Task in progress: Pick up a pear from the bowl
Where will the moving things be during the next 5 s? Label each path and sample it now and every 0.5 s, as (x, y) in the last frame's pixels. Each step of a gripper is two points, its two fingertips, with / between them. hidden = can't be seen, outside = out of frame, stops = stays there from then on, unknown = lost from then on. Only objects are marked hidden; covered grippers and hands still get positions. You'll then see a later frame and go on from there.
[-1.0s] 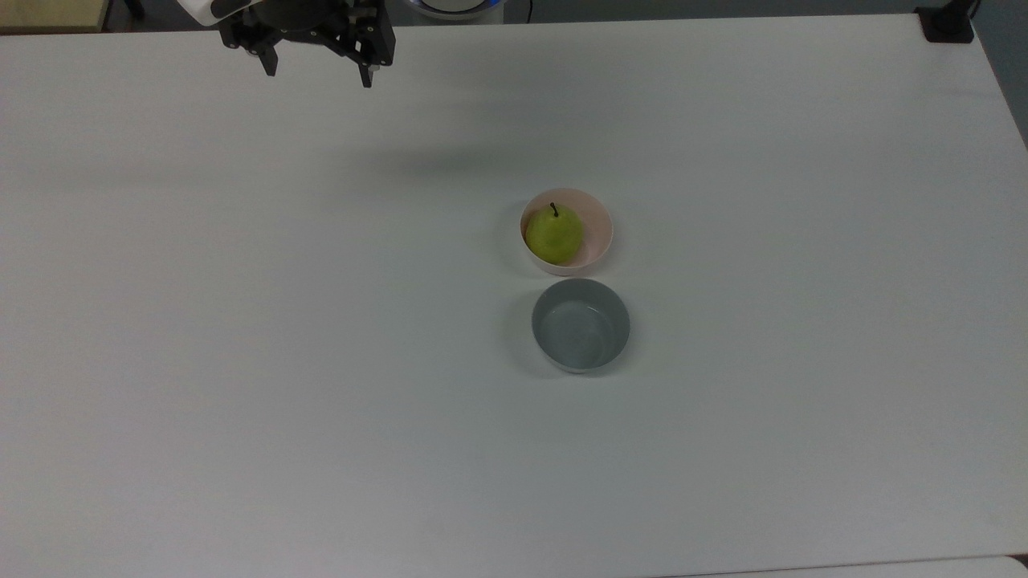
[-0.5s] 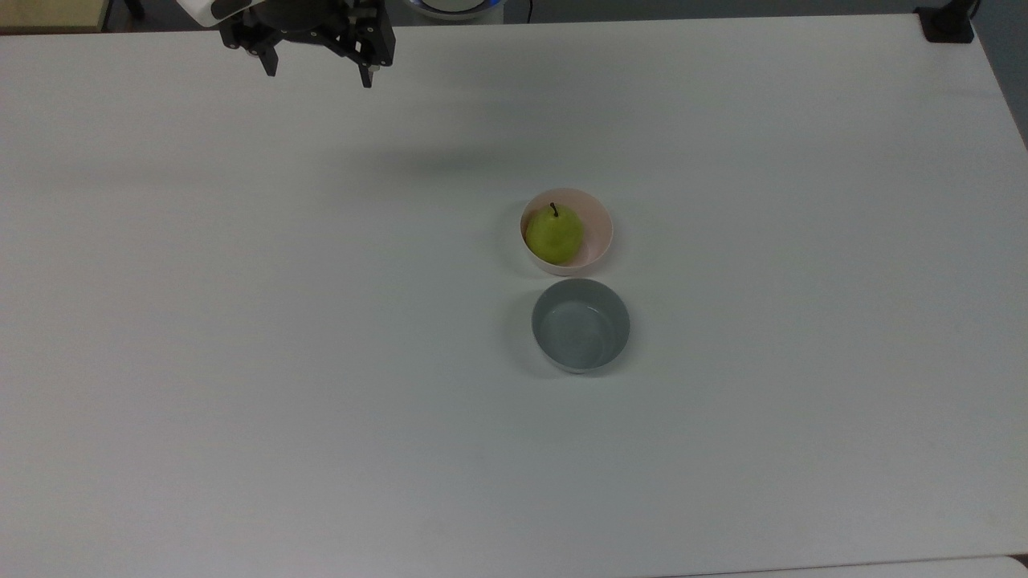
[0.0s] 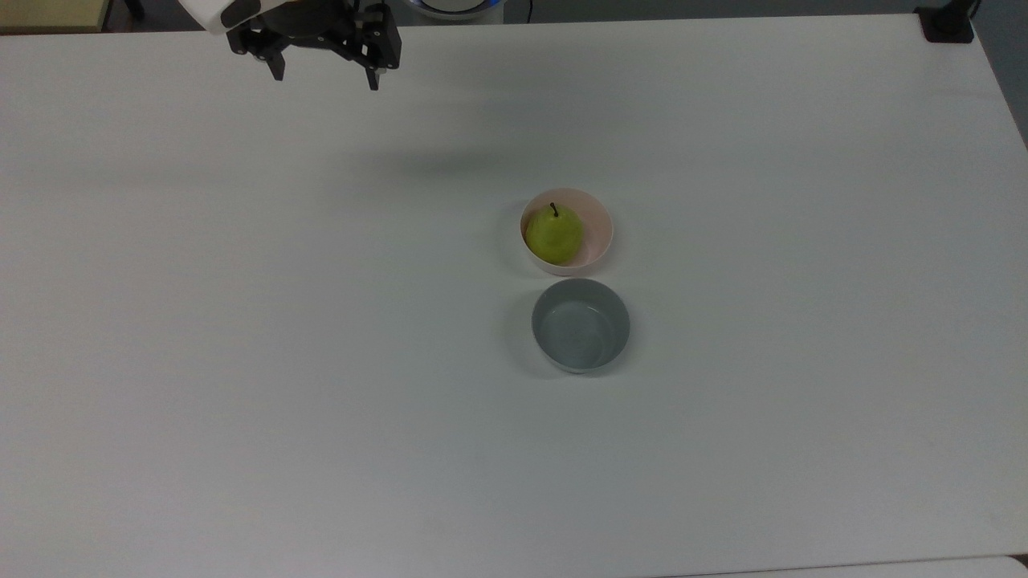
green pear: (554, 234) (554, 234) (554, 234) (554, 234) (564, 236) (567, 236) (550, 224) (496, 197) (398, 193) (376, 213) (382, 239)
gripper: (287, 73)/(372, 82) (370, 100)/(453, 98) (491, 173)/(567, 166) (532, 223)/(601, 216) (549, 230)/(600, 225) (552, 230)/(600, 225) (530, 224)/(582, 220) (470, 190)/(526, 186) (367, 185)/(423, 181) (345, 204)/(398, 199) (358, 237)/(407, 231)

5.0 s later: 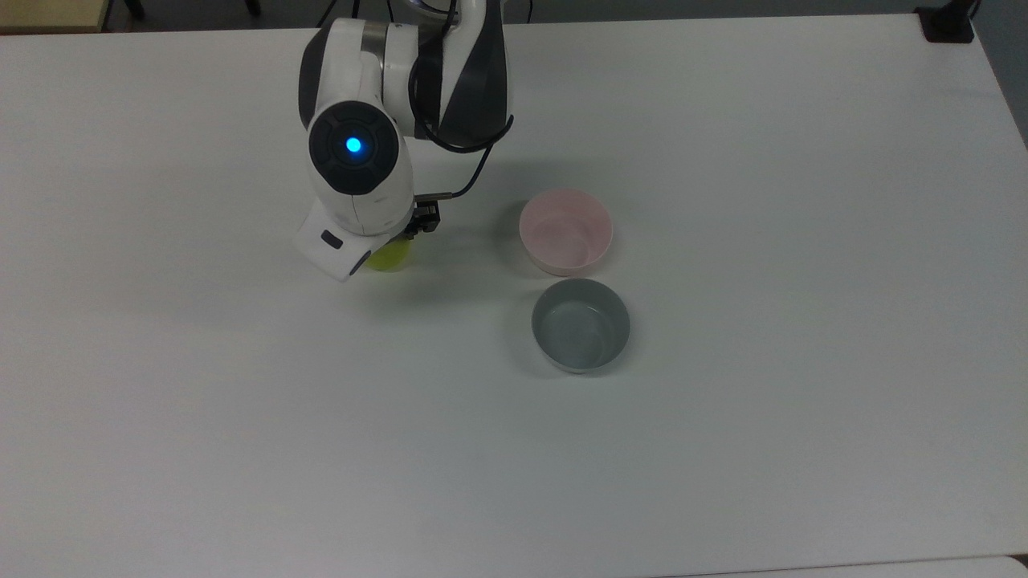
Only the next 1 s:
gripper: (358, 238)/(407, 232) (355, 238)/(408, 232) (314, 198)/(390, 193)

